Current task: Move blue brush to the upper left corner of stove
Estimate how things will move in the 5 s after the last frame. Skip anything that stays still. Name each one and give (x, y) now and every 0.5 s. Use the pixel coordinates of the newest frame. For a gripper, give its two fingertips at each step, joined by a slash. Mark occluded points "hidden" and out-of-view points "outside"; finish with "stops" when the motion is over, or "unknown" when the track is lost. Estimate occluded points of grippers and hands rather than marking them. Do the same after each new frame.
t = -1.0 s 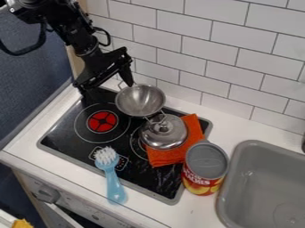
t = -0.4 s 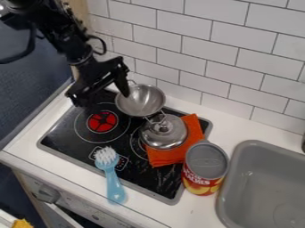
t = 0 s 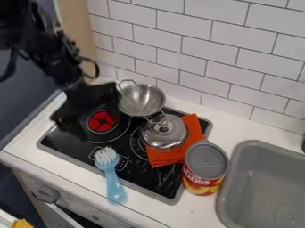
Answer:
blue brush with white bristles: (111, 175) (111, 175) (112, 172) (113, 168) (113, 160) (109, 148) (106, 136) (98, 117) (87, 104) (90, 101) (97, 96)
black robot gripper: (82, 140)/(117, 120) (92, 167)/(124, 147) (98, 173)/(124, 156) (104, 175)/(122, 160) (105, 170)/(119, 158) (101, 156)/(115, 145) (97, 142)/(111, 132) (90, 125)/(105, 116) (81, 113)/(95, 107) (84, 111)/(98, 106) (88, 111)/(108, 107)

